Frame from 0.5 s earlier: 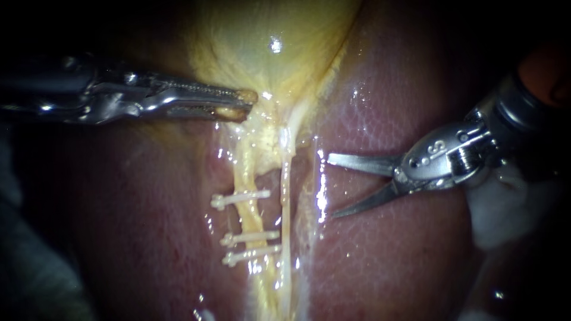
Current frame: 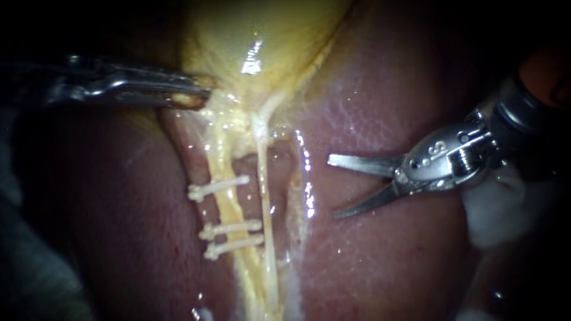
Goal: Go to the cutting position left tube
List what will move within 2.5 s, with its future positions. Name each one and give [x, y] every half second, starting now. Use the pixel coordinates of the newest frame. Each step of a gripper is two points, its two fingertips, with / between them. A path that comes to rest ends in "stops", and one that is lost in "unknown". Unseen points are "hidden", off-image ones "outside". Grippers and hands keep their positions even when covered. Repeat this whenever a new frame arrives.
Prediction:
yellowish tube with three white clips: [232, 218] [222, 217] [221, 215] [220, 215] [217, 216] [212, 218]
thin white tube: [267, 203] [256, 202] [255, 201] [252, 201] stops
left forceps gripper: [215, 83]/[205, 103] [200, 78]/[191, 97] [198, 75]/[188, 95] stops
right scissors gripper: [328, 160]/[333, 217] [301, 178]/[309, 235] [255, 187]/[260, 237] [226, 190]/[227, 236] [192, 194]/[195, 238] [146, 199]/[157, 243]

